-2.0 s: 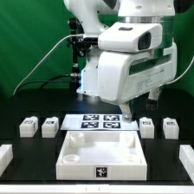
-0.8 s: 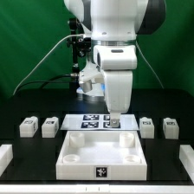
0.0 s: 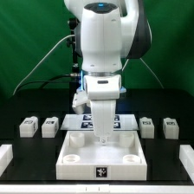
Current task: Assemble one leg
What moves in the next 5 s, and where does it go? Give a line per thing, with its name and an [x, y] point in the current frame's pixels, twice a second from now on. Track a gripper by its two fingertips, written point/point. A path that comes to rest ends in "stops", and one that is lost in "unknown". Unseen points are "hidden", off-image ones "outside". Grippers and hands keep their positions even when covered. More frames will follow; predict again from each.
white square tabletop: [102, 155] [103, 153] [107, 155] [126, 163] [139, 166] [146, 166] stops
gripper: [103, 144]/[102, 132] [102, 138]/[102, 137] [102, 138]/[102, 137] [115, 144]/[114, 143] [142, 154]/[141, 153] [141, 155]/[140, 151] [143, 161]/[139, 146] [143, 161]/[139, 146] [141, 139]/[149, 126] [157, 124]/[184, 118] [157, 123]/[185, 120]

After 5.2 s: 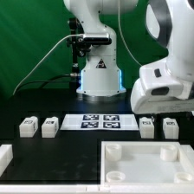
white table leg with markers: [171, 129] [171, 129] [171, 128] [172, 128] [172, 128] [173, 122] [178, 108] [178, 109] [179, 119] [192, 146] [188, 151]
gripper: [159, 121]/[187, 119] [158, 120]/[186, 118] [161, 124]/[187, 124] [167, 124]/[181, 124] [168, 124]/[180, 124] [166, 119]/[178, 118] [170, 95]/[184, 94] [164, 89]/[180, 87] [162, 101]/[180, 100] [178, 133]/outside [172, 137]/[189, 135]

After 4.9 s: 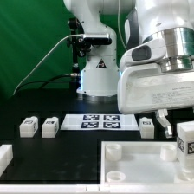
white table leg with markers: [189, 150] [184, 156] [187, 158] [187, 158] [187, 158] [187, 158] [186, 158] [182, 157] [181, 157] [183, 158] [185, 158]
gripper: [174, 136]/[191, 134] [171, 143]/[188, 141] [174, 145]/[191, 143] [165, 146]/outside [163, 146]/outside [166, 144]/outside [162, 145]/outside [161, 147]/outside [168, 146]/[187, 146] [183, 146]/[192, 152] [184, 144]/outside

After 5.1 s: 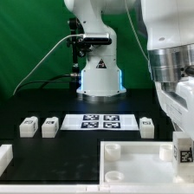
gripper: [181, 143]/outside [166, 146]/outside [176, 146]/outside [177, 145]/[185, 152] [179, 143]/[179, 155] [168, 142]/outside [169, 144]/outside [177, 143]/[192, 148] [187, 142]/[187, 151] [173, 144]/outside [163, 148]/outside

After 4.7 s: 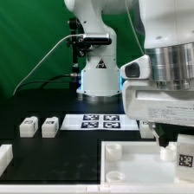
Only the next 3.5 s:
gripper: [167, 146]/outside [169, 148]/outside [178, 146]/[189, 153] [180, 145]/[189, 154] [173, 147]/outside [171, 151]/outside [175, 149]/outside [174, 145]/[178, 154]

